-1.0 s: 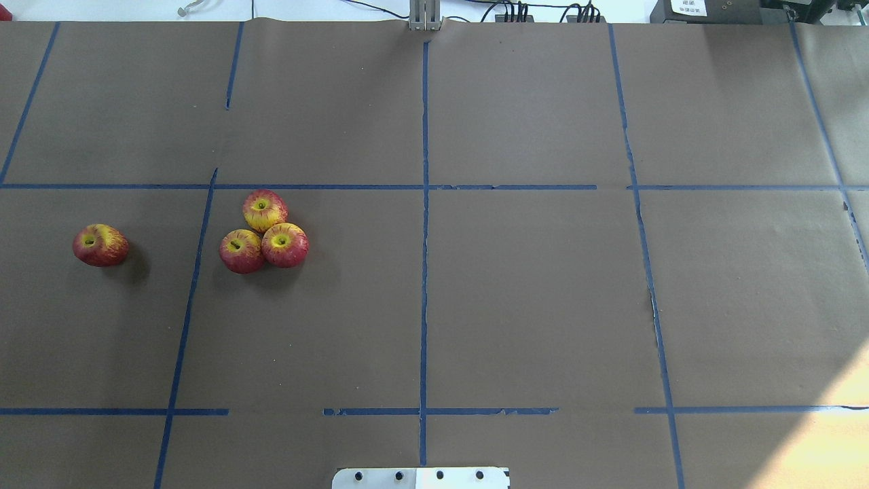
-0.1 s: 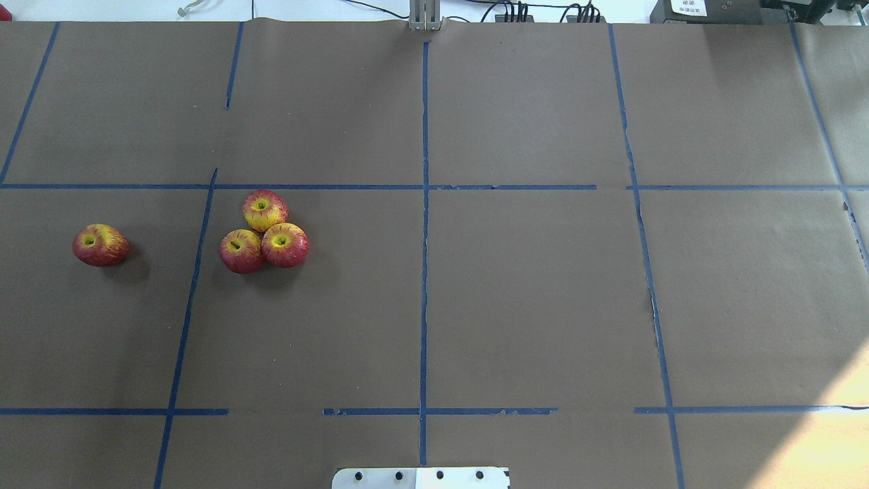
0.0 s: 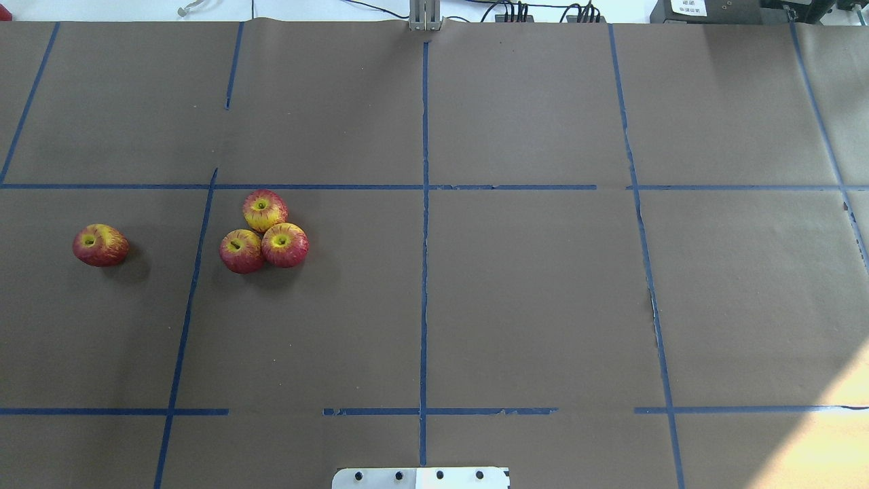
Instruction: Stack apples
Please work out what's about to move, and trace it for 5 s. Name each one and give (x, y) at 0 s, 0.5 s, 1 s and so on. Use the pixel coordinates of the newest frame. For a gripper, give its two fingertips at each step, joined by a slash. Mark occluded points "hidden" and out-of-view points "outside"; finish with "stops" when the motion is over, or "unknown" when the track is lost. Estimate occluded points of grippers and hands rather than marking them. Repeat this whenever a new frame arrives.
red and yellow apple: (100, 244) (100, 244) (100, 244) (100, 244) (100, 244) (105, 242) (113, 236) (122, 230) (178, 218) (226, 224) (244, 228)
robot's left gripper: outside outside (7, 221)/(56, 217) (48, 230)/(96, 224) (66, 236)/(115, 230) (65, 243)/(113, 237) (76, 249)/(123, 244) (94, 244)/(131, 240) (155, 224)/(193, 211) (217, 236)/(257, 222) (225, 240)/(264, 227)

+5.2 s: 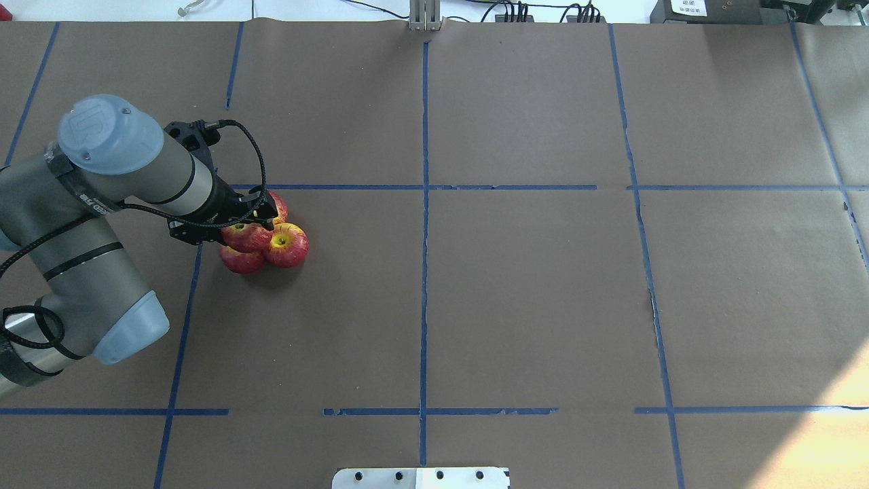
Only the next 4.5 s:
robot's left gripper: (229, 240)/(268, 228) (232, 239)/(271, 227) (226, 238)/(277, 222) (187, 193)/(241, 179) (24, 140)/(85, 143) outside outside outside outside outside

